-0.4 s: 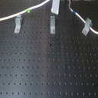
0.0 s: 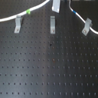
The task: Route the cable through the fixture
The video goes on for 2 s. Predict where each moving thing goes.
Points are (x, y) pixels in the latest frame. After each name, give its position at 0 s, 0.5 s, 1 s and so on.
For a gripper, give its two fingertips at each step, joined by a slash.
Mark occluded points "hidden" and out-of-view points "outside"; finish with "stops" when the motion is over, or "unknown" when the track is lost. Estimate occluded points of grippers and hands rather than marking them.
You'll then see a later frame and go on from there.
white cable: (49, 11) (49, 15) (49, 18) (49, 20) (48, 21)
robot gripper: outside outside (56, 12)/(57, 9) (53, 15)/(54, 13) (50, 16)/(50, 14)

